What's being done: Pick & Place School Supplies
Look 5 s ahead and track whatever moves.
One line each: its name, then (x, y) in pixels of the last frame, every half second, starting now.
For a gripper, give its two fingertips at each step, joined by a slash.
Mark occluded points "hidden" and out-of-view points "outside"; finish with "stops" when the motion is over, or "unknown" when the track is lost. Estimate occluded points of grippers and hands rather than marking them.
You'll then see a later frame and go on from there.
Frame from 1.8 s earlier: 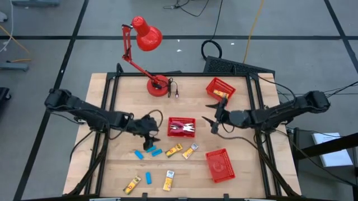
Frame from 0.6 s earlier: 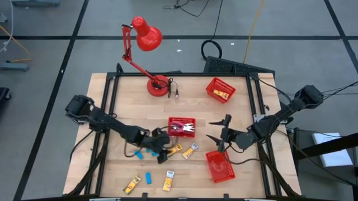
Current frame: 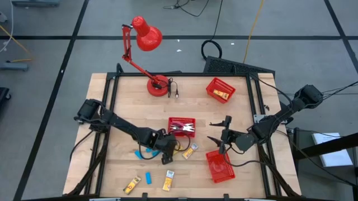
yellow lead refill pack: (174, 150) (174, 150) hidden hidden hidden (168, 144) (177, 127) (181, 119) (186, 112) (188, 108) (192, 104)
robot's left gripper: (171, 144)/(173, 153) (171, 145)/(174, 157) (171, 146)/(174, 157) (170, 148)/(172, 154) (169, 154)/(169, 156) (165, 143)/(165, 145) (174, 127)/(174, 129) (183, 116)/(183, 118) (186, 112)/(186, 113) (188, 109)/(188, 111) (195, 107)/(195, 109)
robot's right gripper: (207, 136)/(210, 125) (207, 136)/(210, 125) (207, 136)/(210, 125) (207, 136)/(210, 125) (207, 135)/(210, 126) (206, 133)/(209, 123) (198, 132)/(199, 122) (191, 126)/(193, 115) (191, 119)/(193, 109) (191, 114)/(193, 104) (198, 110)/(201, 101)

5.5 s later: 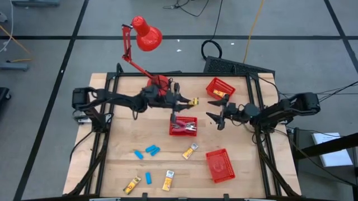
yellow lead refill pack: (193, 102) (195, 104) (195, 104) (196, 104) (195, 103) (195, 103) (196, 100) (201, 92) (207, 88) (212, 88) (217, 88)
robot's left gripper: (194, 105)/(194, 107) (196, 105)/(196, 107) (196, 106)/(196, 108) (196, 105)/(196, 107) (196, 105)/(196, 107) (196, 104)/(195, 110) (195, 104)/(194, 110) (187, 101)/(186, 106) (172, 103)/(171, 109) stops
robot's right gripper: (206, 111)/(208, 102) (197, 109)/(198, 99) (192, 108)/(192, 98) (192, 107)/(192, 100) (192, 106)/(192, 102) (192, 103)/(192, 101) (192, 100)/(193, 98) (196, 92)/(196, 90) (209, 80)/(210, 78) (215, 79)/(217, 78) (214, 81)/(217, 79)

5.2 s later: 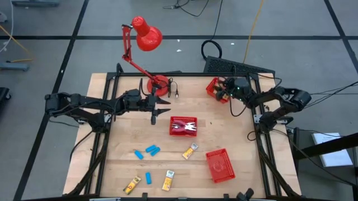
robot's left gripper: (171, 104)/(171, 110) (171, 104)/(171, 109) (169, 117)/(169, 123) (173, 139)/(172, 149) (184, 145)/(184, 155) (187, 145)/(189, 155) (189, 145)/(191, 154) (189, 142)/(190, 152) (175, 128)/(178, 139) (168, 123)/(171, 133) (167, 123)/(171, 133)
robot's right gripper: (214, 85)/(218, 81) (213, 88)/(217, 84) (201, 122)/(201, 114) (202, 138)/(201, 129) (214, 143)/(213, 134) (218, 147)/(216, 138) (218, 147)/(216, 138) (215, 151)/(212, 141) (196, 154)/(194, 144) (191, 155)/(188, 146) (193, 154)/(190, 145)

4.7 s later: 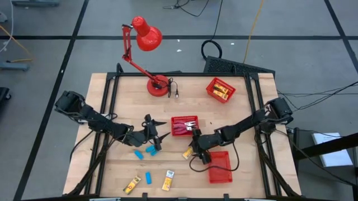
yellow and white refill pack: (190, 151) (190, 154) (189, 156) (192, 136) (202, 106) (213, 89) hidden hidden (220, 89) stops
robot's left gripper: (167, 123)/(171, 133) (167, 123)/(171, 133) (167, 123)/(171, 133) (167, 123)/(171, 133) (167, 123)/(171, 133) (165, 119)/(169, 129) (165, 118)/(168, 128) (165, 118)/(168, 128) (163, 128)/(165, 137) (145, 147)/(147, 157) (133, 174)/(137, 183)
robot's right gripper: (192, 154)/(189, 145) (193, 152)/(191, 146) (192, 155)/(191, 153) (192, 141)/(192, 138) (203, 104)/(204, 102) (218, 90)/(219, 88) (222, 90)/(223, 88) (217, 89)/(222, 82) (198, 116)/(199, 107) (199, 133)/(199, 123) (200, 138)/(200, 128)

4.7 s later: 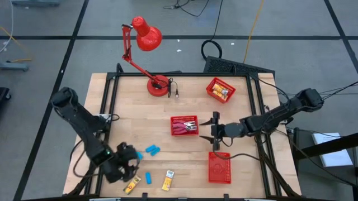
yellow lead refill pack: (132, 185) (132, 185) (132, 185) (133, 185) (136, 188) hidden hidden hidden (181, 116) (189, 107) (197, 100)
robot's left gripper: (137, 159)/(140, 169) (133, 179)/(138, 187) (129, 183)/(136, 191) (130, 184)/(137, 191) (133, 186)/(139, 193) (135, 186)/(137, 188) (138, 174)/(140, 177) (144, 149)/(145, 151) (177, 118)/(178, 120) (192, 104)/(193, 107) (199, 98)/(200, 101)
robot's right gripper: (199, 135)/(200, 125) (202, 139)/(201, 129) (205, 146)/(203, 136) (208, 148)/(206, 138) (209, 148)/(206, 138) (208, 148)/(206, 138) (207, 146)/(205, 136) (203, 138)/(203, 128) (202, 127)/(202, 118) (203, 110)/(203, 101) (199, 105)/(199, 95)

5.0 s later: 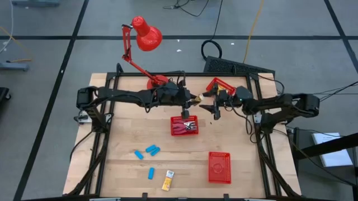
yellow lead refill pack: (197, 100) (200, 100) (201, 97) (205, 89) (215, 83) (218, 84) (219, 87) (220, 88) (222, 89) (224, 90) (225, 91)
robot's left gripper: (199, 98)/(200, 101) (203, 100)/(203, 103) (202, 99)/(203, 101) (197, 93)/(198, 102) (184, 94)/(185, 102) (165, 101)/(167, 109) stops
robot's right gripper: (199, 105)/(199, 95) (197, 102)/(197, 96) (198, 96)/(198, 95) (200, 89)/(200, 87) (209, 79)/(210, 78) (213, 79)/(214, 78) (212, 82)/(213, 81) (212, 83)/(216, 80) (211, 79)/(215, 76) (213, 78)/(217, 74) (212, 75)/(212, 75)

